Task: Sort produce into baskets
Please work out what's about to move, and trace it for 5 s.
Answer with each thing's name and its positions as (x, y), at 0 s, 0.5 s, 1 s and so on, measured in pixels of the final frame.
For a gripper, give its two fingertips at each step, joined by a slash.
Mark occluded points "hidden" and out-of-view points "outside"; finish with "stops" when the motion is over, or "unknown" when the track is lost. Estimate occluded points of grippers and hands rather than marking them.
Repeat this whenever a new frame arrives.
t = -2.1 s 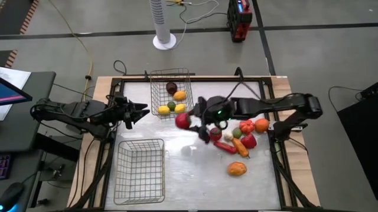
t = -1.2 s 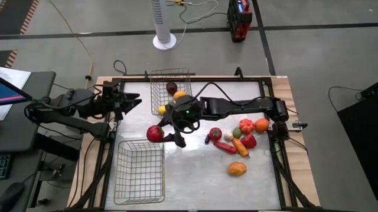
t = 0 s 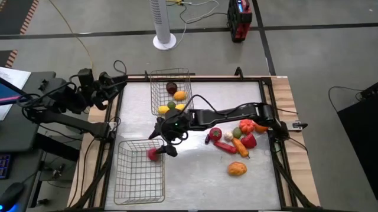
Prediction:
red tomato with green stem: (154, 154) (134, 162) (136, 160) (138, 158) stops
red tomato with green stem: (216, 134) (216, 134) (216, 134) (218, 136) (204, 129) (176, 133) (155, 145) (148, 174) (144, 184) (141, 189) (140, 191)
robot's left gripper: (128, 77)/(127, 83) (140, 83)/(143, 88) (153, 95)/(156, 102) (148, 96)/(150, 106) (141, 91)/(143, 99) (140, 88)/(142, 93) (141, 91)/(144, 95) (141, 94)/(144, 99) (143, 91)/(148, 96) (159, 98)/(164, 105) (167, 101)/(170, 109)
robot's right gripper: (153, 153)/(149, 138) (196, 135)/(193, 121) (213, 137)/(213, 125) (213, 144)/(215, 131) (203, 137)/(206, 125) (168, 139)/(166, 125) (148, 155)/(145, 140) (148, 155)/(145, 139) (188, 139)/(186, 124) (208, 145)/(209, 132) (214, 153)/(216, 142)

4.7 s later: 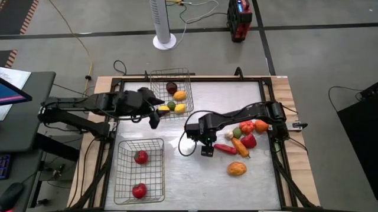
long red chili pepper: (225, 149) (225, 149) (228, 148) (210, 139) (177, 128) (162, 135) (152, 146) (146, 153) (148, 154) stops
white garlic bulb: (229, 135) hidden hidden (229, 128) (230, 123) (231, 121) (231, 121) (232, 121) hidden hidden hidden
robot's left gripper: (164, 102)/(169, 110) (167, 101)/(169, 109) (167, 96)/(171, 104) (160, 92)/(163, 98) (148, 84)/(151, 90) (147, 82)/(150, 88) (146, 79)/(150, 83) (147, 80)/(151, 85) (154, 82)/(159, 89) (172, 98)/(175, 106) (172, 90)/(177, 98)
robot's right gripper: (209, 150)/(211, 138) (220, 153)/(222, 143) (228, 151)/(229, 144) (214, 144)/(215, 138) (175, 131)/(175, 124) (160, 141)/(158, 135) (151, 146)/(148, 139) (153, 144)/(149, 133) (196, 125)/(196, 114) (224, 138)/(224, 127) (232, 125)/(238, 116)

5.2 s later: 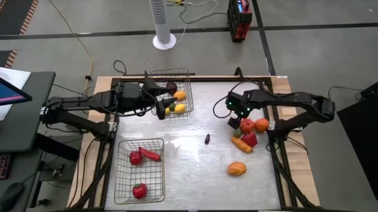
white garlic bulb: hidden hidden hidden (172, 126) (156, 138) (146, 152) (144, 164) (142, 171) stops
robot's left gripper: (172, 90)/(177, 98) (170, 90)/(175, 98) (164, 83)/(170, 91) (151, 74)/(157, 81) (144, 79)/(149, 85) (139, 79)/(143, 83) (152, 80)/(156, 86) (161, 83)/(164, 91) (161, 82)/(163, 90) (160, 81)/(163, 87) (161, 86)/(164, 91)
robot's right gripper: (232, 124)/(239, 114) (228, 126)/(234, 117) (217, 126)/(221, 120) (179, 125)/(180, 117) (152, 143)/(150, 135) (156, 154)/(151, 142) (195, 145)/(191, 135) (206, 144)/(202, 135) (210, 142)/(205, 133) (212, 142)/(206, 134) (210, 143)/(206, 138)

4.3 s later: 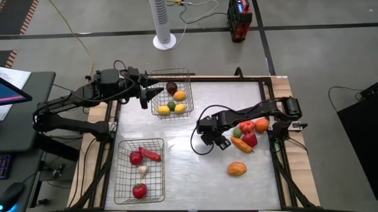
small purple eggplant: hidden hidden hidden hidden hidden (154, 144) (146, 157) (135, 171) (133, 174) stops
robot's left gripper: (160, 81)/(163, 88) (161, 84)/(164, 89) (161, 88)/(164, 93) (158, 91)/(159, 98) (149, 83)/(151, 91) (148, 81)/(151, 86) (147, 80)/(151, 84) (146, 85)/(151, 91) (146, 86)/(150, 94) (149, 89)/(153, 96) (152, 89)/(156, 95)
robot's right gripper: (215, 141)/(209, 133) (210, 144)/(204, 137) (209, 142)/(207, 139) (190, 140)/(189, 137) (158, 132)/(158, 128) (154, 143)/(153, 139) (156, 152)/(153, 143) (175, 148)/(174, 138) (215, 151)/(216, 141) (236, 147)/(238, 137) (244, 149)/(245, 139)

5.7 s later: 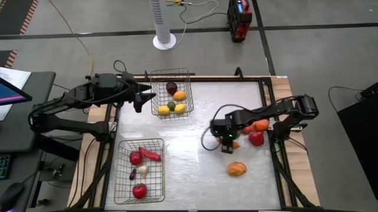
long orange pepper: (229, 142) (180, 127) (164, 142) (154, 162) (150, 174) stops
robot's left gripper: (152, 88)/(155, 94) (151, 77)/(154, 84) (148, 67)/(151, 72) (150, 71)/(151, 75) (165, 83)/(168, 87) (168, 80)/(170, 86) (183, 84)/(184, 92) (184, 86)/(185, 93) (183, 85)/(185, 91) (184, 88)/(185, 95) (183, 89)/(184, 97)
robot's right gripper: (225, 145)/(226, 140) (178, 129)/(178, 123) (151, 139)/(150, 132) (158, 150)/(154, 141) (203, 134)/(199, 126) (217, 129)/(218, 120) (234, 138)/(236, 128) (236, 140)/(234, 130) (233, 138)/(230, 124) (241, 136)/(237, 123) (236, 139)/(232, 128)

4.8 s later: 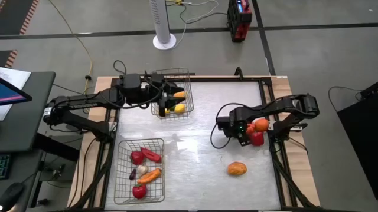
green oval fruit: hidden hidden hidden hidden hidden hidden hidden (191, 124) (181, 109) (174, 101) (173, 105)
robot's left gripper: (184, 90)/(185, 98) (176, 82)/(178, 90) (163, 74)/(166, 81) (165, 80)/(168, 87) (166, 84)/(168, 92) (165, 83)/(168, 89) (165, 82)/(168, 87) (161, 74)/(166, 81) (161, 69)/(167, 76) (167, 79)/(169, 85) (166, 80)/(169, 85)
robot's right gripper: (243, 138)/(239, 126) (234, 138)/(230, 130) (235, 139)/(232, 131) (236, 139)/(235, 125) (239, 140)/(234, 127) (245, 140)/(238, 130) (244, 138)/(239, 131) (209, 137)/(208, 128) (174, 108)/(178, 100) (168, 105)/(171, 96) (188, 116)/(188, 104)

